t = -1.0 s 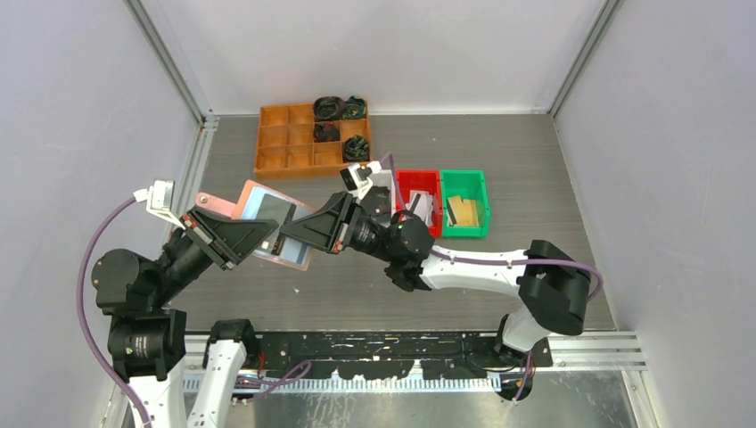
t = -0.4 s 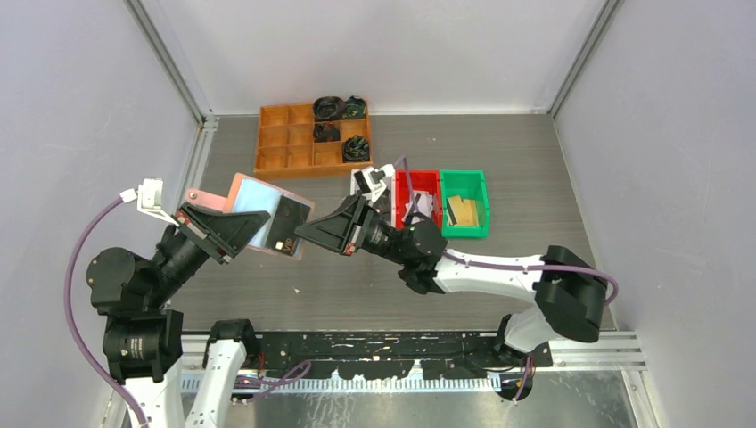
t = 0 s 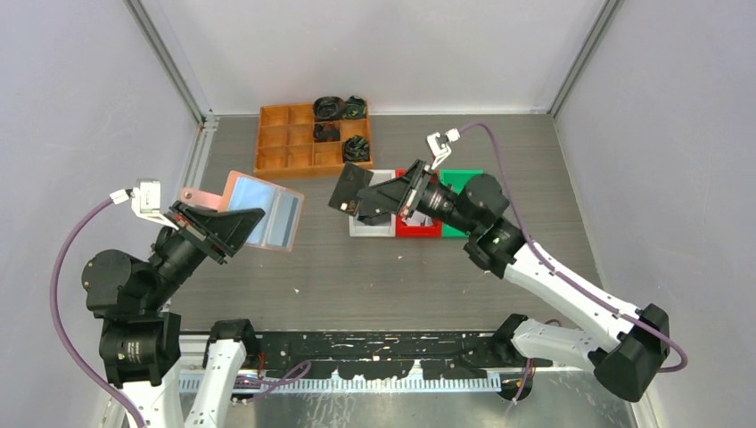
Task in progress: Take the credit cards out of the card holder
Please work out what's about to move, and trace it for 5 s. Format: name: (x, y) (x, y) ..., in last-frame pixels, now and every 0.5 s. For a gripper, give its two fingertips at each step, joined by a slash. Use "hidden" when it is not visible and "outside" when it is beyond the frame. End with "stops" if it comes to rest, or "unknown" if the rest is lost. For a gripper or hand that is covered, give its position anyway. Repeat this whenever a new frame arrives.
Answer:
pink card holder: (257, 212) (276, 226) (290, 238) (305, 252) (319, 268) (300, 238) stops
black credit card: (351, 189) (370, 202) stops
left gripper: (266, 212)/(261, 218) (280, 227)/(274, 232) (294, 238)/(287, 240) (310, 251)/(303, 249) (324, 263)/(316, 259) (311, 242)/(302, 238) (299, 229)/(291, 235) (289, 218)/(282, 239) (279, 207)/(273, 242) (271, 209)/(278, 243) (274, 205)/(282, 237)
right gripper: (358, 194)/(360, 205) (389, 195)/(393, 205) (389, 187)/(396, 197) (389, 179)/(400, 188) (391, 174)/(406, 182) (402, 175)/(416, 184) (429, 182)/(435, 196) (461, 189)/(456, 207) (493, 195)/(478, 218) (509, 200)/(544, 236) (504, 196)/(529, 229)

